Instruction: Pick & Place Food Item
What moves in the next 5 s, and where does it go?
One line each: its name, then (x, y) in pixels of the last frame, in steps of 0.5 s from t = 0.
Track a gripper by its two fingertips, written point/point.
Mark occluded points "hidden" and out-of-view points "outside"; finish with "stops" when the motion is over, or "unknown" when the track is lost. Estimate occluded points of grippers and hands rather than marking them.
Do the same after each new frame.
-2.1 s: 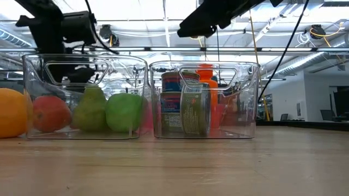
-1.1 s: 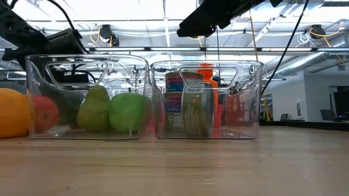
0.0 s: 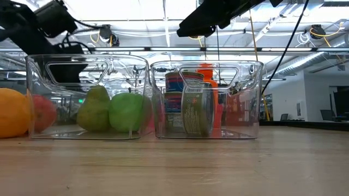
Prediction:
red grape bunch: (91, 114) (107, 85) (112, 55) (116, 40) (128, 51) (139, 69) (147, 81) (147, 88) (144, 91) (142, 96) (142, 102)
robot's left gripper: (86, 93)/(87, 93) (101, 61)/(101, 61) (105, 22)/(105, 21) (109, 17)/(109, 16) (122, 22)/(122, 21) (137, 35)/(137, 34) (139, 51)/(139, 51) (136, 59)/(136, 59) (129, 53)/(129, 51) (131, 72)/(132, 68) (130, 79)/(134, 69)

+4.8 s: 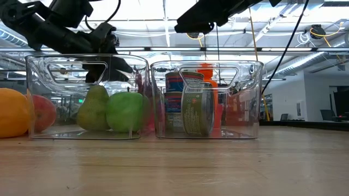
red apple: (37, 113) (37, 113) (37, 113) (38, 113) (40, 114) (44, 115) (50, 115) (58, 106) (76, 82) (110, 55) (132, 29)
robot's left gripper: (130, 79)/(134, 71) (123, 61)/(122, 45) (84, 59)/(83, 43) (40, 97)/(45, 86) (28, 114)/(35, 109) (24, 117)/(27, 112) (43, 112)/(47, 112) (50, 106)/(54, 108) (80, 67)/(80, 66) (112, 52)/(106, 58) (132, 11)/(131, 20)
robot's right gripper: (175, 16)/(174, 23) (176, 18)/(175, 24) (176, 18)/(175, 25) (176, 18)/(175, 25) (176, 18)/(175, 25) (176, 18)/(175, 25) (175, 16)/(174, 23) (175, 16)/(174, 23) (171, 30)/(170, 35) (166, 25)/(167, 30) (173, 44)/(176, 47)

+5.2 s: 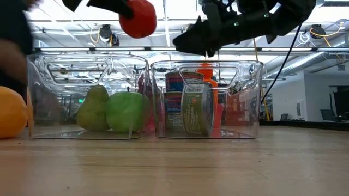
red apple: (138, 19) (143, 20) (151, 22) (149, 19) (156, 21) (164, 23) (162, 16) (163, 21) (158, 20) (137, 27) (116, 34)
robot's left gripper: (137, 6)/(135, 14) (141, 8)/(139, 16) (151, 11)/(149, 19) (148, 2)/(146, 11) outside/(152, 3) outside outside (164, 19)/(168, 8) (159, 19)/(160, 9) (157, 38)/(158, 35) (153, 30)/(154, 27)
robot's right gripper: (172, 36)/(175, 43) outside/(170, 15) outside/(154, 25) (141, 11)/(147, 32) (147, 22)/(155, 36) (156, 21)/(162, 32) (155, 8)/(159, 19) (157, 15)/(160, 25) (155, 13)/(160, 23) (156, 18)/(162, 27) (155, 14)/(162, 26)

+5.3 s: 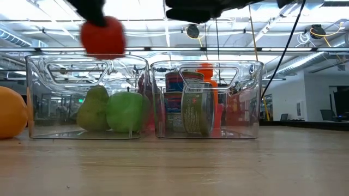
red apple: (103, 38) (63, 72) (75, 99) (73, 107) (71, 113) stops
robot's left gripper: (109, 38)/(102, 31) (80, 68)/(68, 62) (88, 92)/(82, 88) (83, 107)/(80, 105) (85, 103)/(80, 99) (59, 73)/(47, 70) (5, 53)/outside outside outside (14, 93)/outside (11, 105)/outside
robot's right gripper: outside/(165, 9) outside outside outside outside outside/(170, 2) stops

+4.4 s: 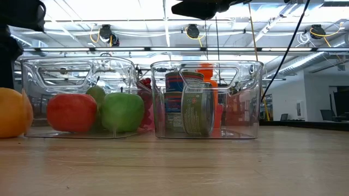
red apple: (72, 113) (72, 113) (72, 113) (72, 113) (76, 113) (79, 113) stops
orange: (4, 113) (6, 113) (6, 104) (5, 90) (30, 48) (78, 21) (110, 51) (120, 79) (122, 91) (119, 103) (117, 108)
clear plastic bin: (87, 97) (87, 97) (87, 97) (87, 97) (91, 97) (93, 97) stops
robot's left gripper: (11, 94)/outside (16, 97)/outside (13, 112)/outside (10, 102)/(1, 103) (28, 56)/(10, 40) (84, 20)/outside (124, 46)/(114, 33) (126, 90)/(118, 86) (131, 95)/(122, 91) (131, 93)/(120, 89) (130, 86)/(121, 79)
robot's right gripper: outside/(171, 3) outside/(171, 3) outside/(171, 4) outside/(171, 4) outside/(171, 4) outside/(171, 7) outside/(171, 11) outside/(171, 11) outside/(171, 12) outside/(171, 12) outside/(168, 5)

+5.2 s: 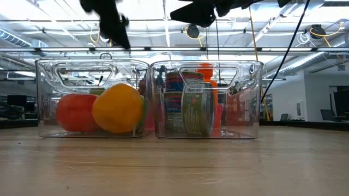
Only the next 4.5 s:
robot's left gripper: (131, 60)/(121, 44) outside outside (82, 24)/(64, 5) (84, 43)/(65, 26) (86, 47)/(68, 32) stops
robot's right gripper: outside/(169, 8) outside outside outside/(281, 6) (303, 2)/(278, 25) (301, 36)/(276, 51) (301, 38)/(276, 53) stops

